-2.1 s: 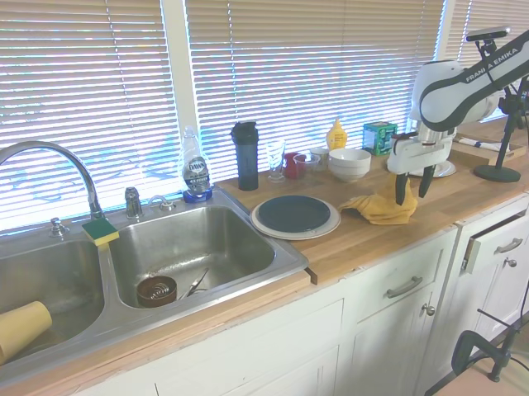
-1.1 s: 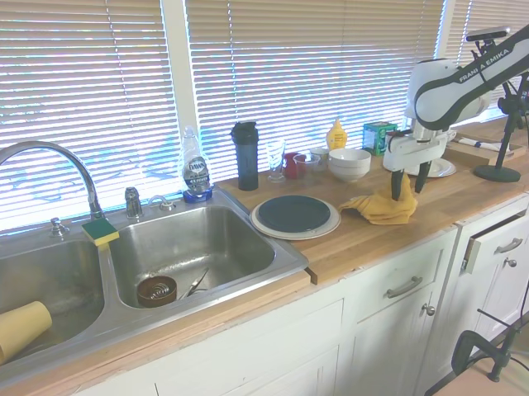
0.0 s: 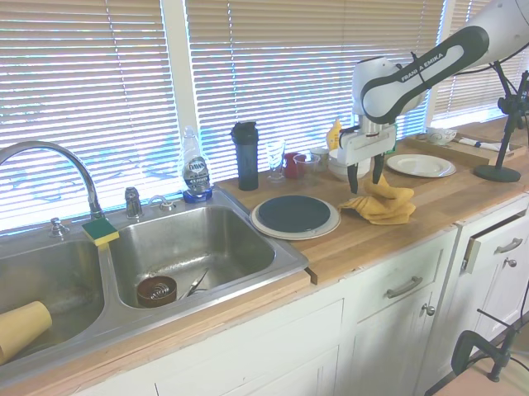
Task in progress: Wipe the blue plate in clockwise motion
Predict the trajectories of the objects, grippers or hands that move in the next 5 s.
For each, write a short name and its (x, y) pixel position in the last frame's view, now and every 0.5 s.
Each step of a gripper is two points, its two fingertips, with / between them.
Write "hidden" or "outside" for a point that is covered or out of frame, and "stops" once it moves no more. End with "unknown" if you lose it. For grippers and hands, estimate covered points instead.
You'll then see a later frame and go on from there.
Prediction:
yellow cloth: (383, 203) (383, 204) (383, 204) (383, 204) (383, 203) (384, 202) (384, 202) (384, 201) (380, 198) (363, 191) (345, 183)
robot gripper: (355, 193)/(375, 184) (361, 199)/(379, 187) (363, 191)/(382, 177) (365, 201)/(383, 186) (358, 214)/(374, 197) (358, 213)/(375, 196) (361, 210)/(374, 196) (364, 207)/(372, 198) (363, 199)/(369, 193) (350, 174)/(356, 169) (337, 149)/(344, 146)

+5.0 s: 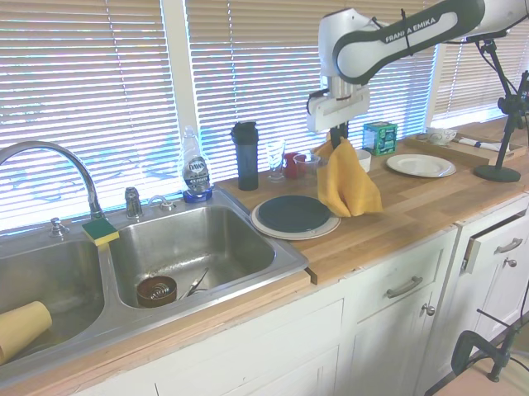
yellow cloth: (345, 183) (316, 180) (286, 178) (280, 183) (290, 193) (299, 203) (305, 208) (305, 210) (296, 207) (308, 204) (317, 203)
blue plate: (294, 214) (294, 214) (294, 214) (294, 214) (294, 214) (294, 214) (308, 214) (319, 214) stops
large off-white plate: (295, 217) (295, 217) (295, 217) (295, 217) (295, 217) (295, 217) (308, 217) (319, 217) stops
robot gripper: (337, 149)/(344, 146) (308, 146)/(315, 143) (279, 142)/(285, 140) (280, 152)/(285, 150) (299, 171)/(305, 168) (319, 190)/(325, 186) (327, 201)/(333, 197) (329, 208)/(335, 203) (318, 201)/(324, 197) (329, 197)/(335, 193) (338, 195)/(344, 191)

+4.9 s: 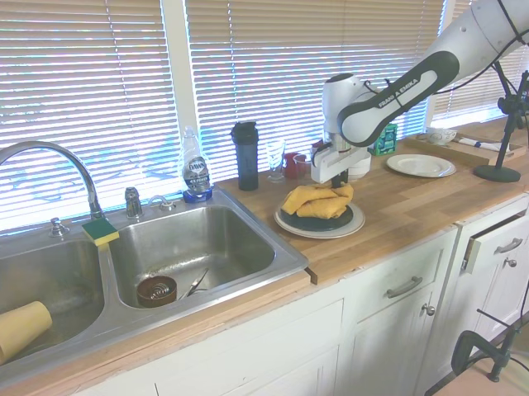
yellow cloth: (317, 202) (317, 209) (303, 212) (299, 205) (311, 199) (318, 201) (312, 204) (332, 198) (358, 189) (384, 181) (393, 184)
robot gripper: (337, 193)/(344, 190) (339, 200)/(345, 196) (324, 205)/(331, 200) (310, 197)/(317, 193) (322, 190)/(329, 186) (335, 190)/(343, 187) (333, 191)/(341, 187) (347, 179)/(355, 176) (366, 164)/(373, 163) (385, 149)/(392, 149) (397, 155)/(404, 155)

